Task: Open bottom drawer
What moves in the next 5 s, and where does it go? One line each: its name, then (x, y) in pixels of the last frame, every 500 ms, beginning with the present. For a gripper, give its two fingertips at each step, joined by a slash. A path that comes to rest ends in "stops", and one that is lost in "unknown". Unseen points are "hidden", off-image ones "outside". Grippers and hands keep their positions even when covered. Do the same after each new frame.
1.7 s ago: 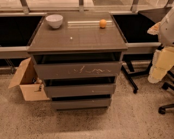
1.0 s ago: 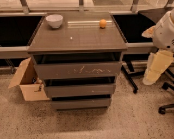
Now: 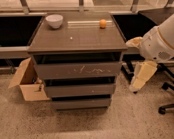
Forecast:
robot gripper with yellow fingers: (126, 43)/(131, 90) (121, 50)/(126, 95) (113, 59)/(118, 102) (107, 65)/(111, 106) (104, 68)/(108, 109) (100, 75)/(105, 113) (98, 80)/(103, 115) (96, 84)/(102, 117) (93, 87)/(100, 119) (88, 92)/(96, 123) (87, 96)/(94, 126)

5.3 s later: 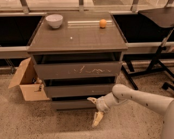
robot gripper with yellow fingers: (87, 99)/(93, 127) (89, 101)/(94, 128) (91, 103)/(95, 128) (92, 104)/(96, 128) (93, 103)/(96, 126) (93, 103)/(95, 125) (93, 101)/(95, 124) (93, 101)/(95, 122) (93, 101)/(95, 122) (94, 99)/(95, 121) (95, 97)/(95, 119)

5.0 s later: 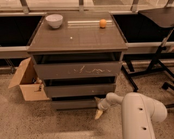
grey bottom drawer: (81, 102) (81, 102) (81, 102) (81, 102) (81, 104) (81, 105) stops
robot gripper with yellow fingers: (95, 97)/(95, 119) (94, 96)/(95, 118) (94, 96)/(94, 117) (94, 97)/(94, 114) (93, 100)/(93, 110) (93, 103)/(93, 108) (93, 103)/(93, 108) (92, 103)/(93, 110) (93, 101)/(94, 113) (94, 97)/(95, 117) (95, 98)/(97, 119)

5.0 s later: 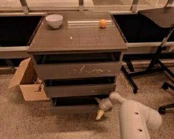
grey bottom drawer: (81, 106) (81, 106) (81, 108) (81, 110) (81, 111) stops
robot gripper with yellow fingers: (95, 98)/(97, 119) (94, 102)/(95, 116) (93, 107)/(94, 112) (93, 112)/(93, 115) (92, 112)/(93, 116) (92, 111)/(93, 117) (91, 107)/(94, 121) (91, 107)/(96, 125) (91, 108)/(97, 130) (90, 111)/(94, 129) (90, 113)/(95, 130)

